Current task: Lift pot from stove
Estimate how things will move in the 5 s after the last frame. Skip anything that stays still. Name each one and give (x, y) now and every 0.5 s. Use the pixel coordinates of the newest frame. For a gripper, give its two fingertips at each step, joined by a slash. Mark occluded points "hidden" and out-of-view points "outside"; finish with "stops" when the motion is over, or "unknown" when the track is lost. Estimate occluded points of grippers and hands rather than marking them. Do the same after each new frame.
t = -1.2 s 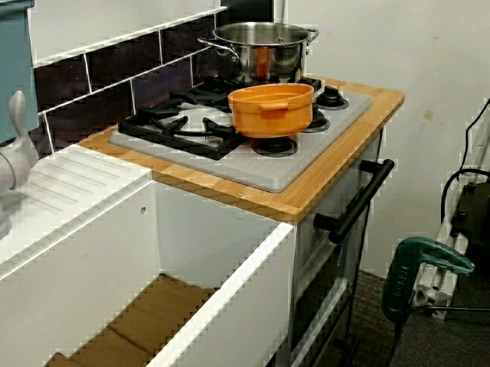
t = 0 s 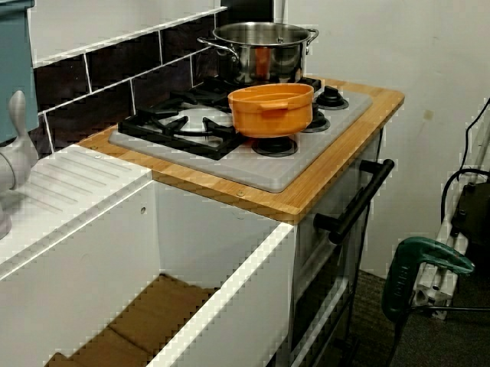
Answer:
orange pot: (271, 111) (271, 111) (271, 111) (271, 111) (271, 111) (271, 111) (271, 111) (271, 111) (271, 111) (271, 103) (272, 91)
black robot gripper: outside outside outside outside outside (209, 38)/(257, 41) (205, 43)/(253, 46) (208, 64)/(255, 68) (216, 96)/(260, 101) (221, 103)/(256, 107) (224, 93)/(246, 95)

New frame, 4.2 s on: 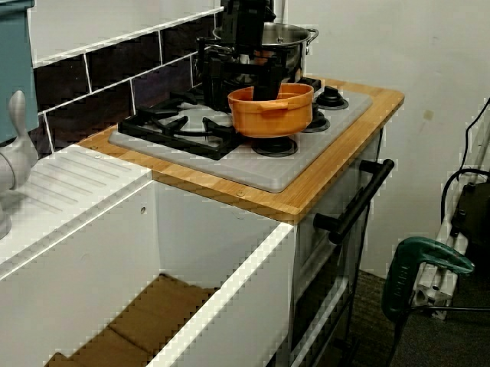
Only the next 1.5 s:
orange pot: (271, 111) (272, 98) (272, 86) (267, 37)
black robot gripper: (219, 109)/(263, 114) (222, 99)/(252, 102) (225, 88)/(242, 90) (217, 50)/(230, 51)

